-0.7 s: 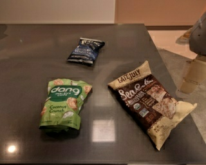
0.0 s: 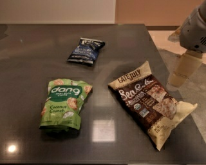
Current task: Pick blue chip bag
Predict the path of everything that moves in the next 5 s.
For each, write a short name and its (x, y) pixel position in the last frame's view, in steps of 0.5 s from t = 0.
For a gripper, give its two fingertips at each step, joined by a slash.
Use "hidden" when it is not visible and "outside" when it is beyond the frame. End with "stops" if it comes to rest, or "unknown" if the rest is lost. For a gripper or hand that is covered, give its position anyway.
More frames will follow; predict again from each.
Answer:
robot gripper: (171, 89)/(169, 39) (151, 81)/(153, 36) (131, 74)/(137, 34) (113, 67)/(124, 32) (101, 62)/(117, 32) (88, 56)/(110, 33) (81, 55)/(107, 34) (77, 57)/(104, 38) (75, 62)/(101, 43) (74, 64)/(98, 46) (80, 62)/(95, 49)

